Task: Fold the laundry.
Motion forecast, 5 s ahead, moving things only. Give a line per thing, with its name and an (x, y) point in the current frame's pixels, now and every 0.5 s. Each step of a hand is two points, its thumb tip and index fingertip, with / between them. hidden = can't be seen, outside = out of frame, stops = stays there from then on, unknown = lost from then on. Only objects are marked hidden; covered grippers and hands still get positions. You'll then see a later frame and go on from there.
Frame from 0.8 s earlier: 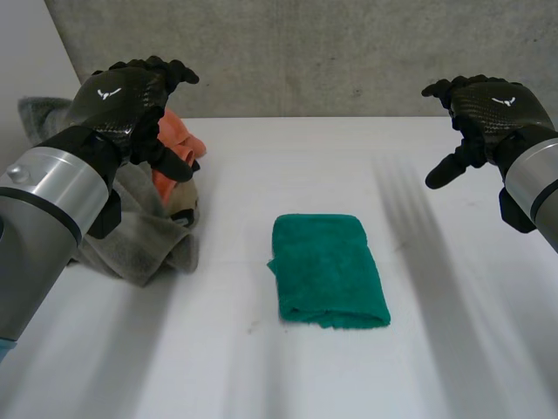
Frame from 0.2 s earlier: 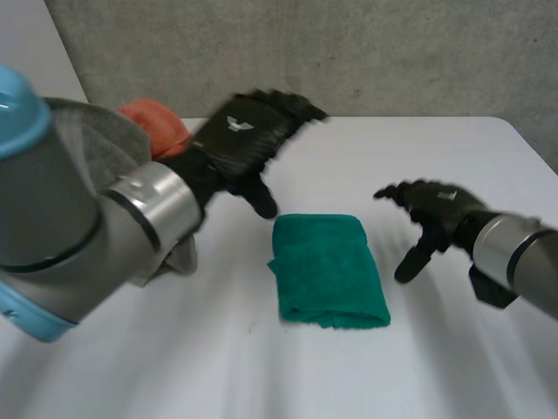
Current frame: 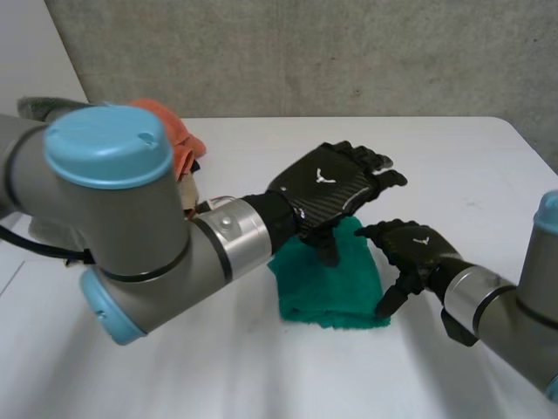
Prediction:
folded green towel: (328, 271) (328, 271) (362, 218) (423, 202) (484, 186) (521, 176) stops
grey towel: (109, 196) (109, 196) (109, 196) (109, 196) (109, 196) (111, 202) (161, 223) (279, 254) (318, 267) (318, 271) (420, 84)
left robot hand: (332, 261)/(405, 182) (348, 258)/(421, 178) (343, 247)/(420, 162) (323, 217)/(390, 126) (303, 187)/(359, 89) (217, 175)/(252, 101) (149, 203)/(164, 165) (254, 246)/(280, 199) (274, 228)/(299, 155) (248, 268)/(258, 228) outside
right robot hand: (380, 313)/(356, 233) (359, 326)/(346, 251) (390, 241)/(376, 199) (444, 215)/(427, 161) (498, 190)/(478, 123) (506, 204)/(477, 129) (472, 248)/(434, 172) (481, 247)/(443, 169) (473, 251)/(439, 175) (393, 277)/(352, 238) (434, 45)/(415, 14)

